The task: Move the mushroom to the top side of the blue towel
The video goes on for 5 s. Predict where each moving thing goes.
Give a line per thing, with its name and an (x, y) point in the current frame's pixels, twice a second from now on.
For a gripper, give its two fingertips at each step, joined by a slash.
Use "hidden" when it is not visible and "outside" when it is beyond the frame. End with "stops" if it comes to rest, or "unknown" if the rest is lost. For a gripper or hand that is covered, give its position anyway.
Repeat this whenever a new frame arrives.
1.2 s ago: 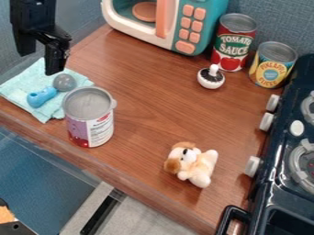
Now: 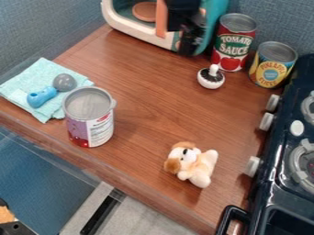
white and black toy mushroom: (211, 78) (211, 78) (210, 78) (210, 78) (204, 76) (180, 65) (126, 49) (79, 51) (69, 51) (65, 53) (66, 53)
black robot gripper: (187, 54)/(172, 30) (194, 63)/(184, 44) (201, 71)/(197, 58) (208, 80)/(209, 72) (204, 79)/(206, 72) (180, 70)/(182, 63) (126, 54)/(127, 47) (79, 56)/(78, 49) (70, 55)/(67, 47) (67, 58)/(58, 47) (69, 58)/(50, 43)

